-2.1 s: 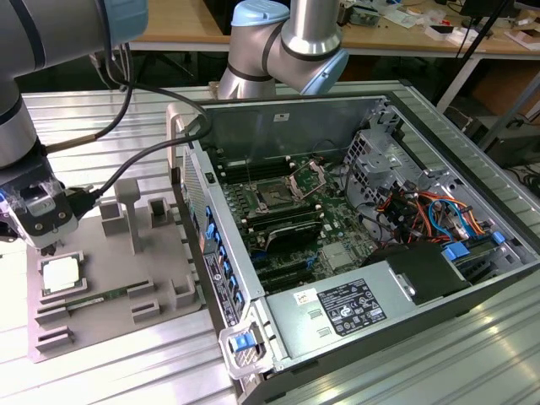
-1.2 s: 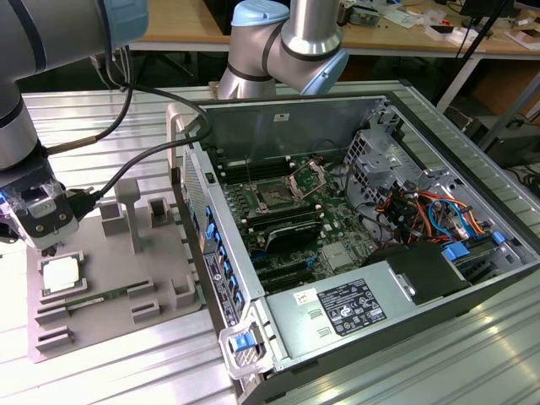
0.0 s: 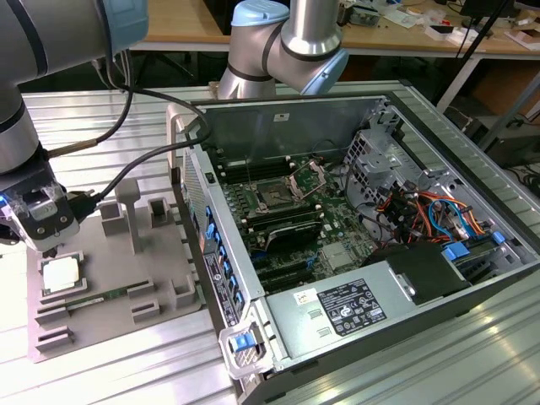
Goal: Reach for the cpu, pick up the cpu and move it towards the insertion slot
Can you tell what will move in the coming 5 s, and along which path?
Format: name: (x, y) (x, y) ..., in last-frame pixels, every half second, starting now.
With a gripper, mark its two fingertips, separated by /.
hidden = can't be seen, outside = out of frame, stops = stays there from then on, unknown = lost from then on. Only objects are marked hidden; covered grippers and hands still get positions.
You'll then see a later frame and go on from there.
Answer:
gripper: (51, 250)/(51, 250) (52, 250)/(51, 250) (52, 251)/(52, 251) (53, 252)/(52, 252) (53, 252)/(52, 253) (53, 253)/(53, 253) (54, 254)/(53, 254) (54, 255)/(53, 255) (54, 256)/(54, 256) (54, 259)/(54, 259) (54, 261)/(54, 261)

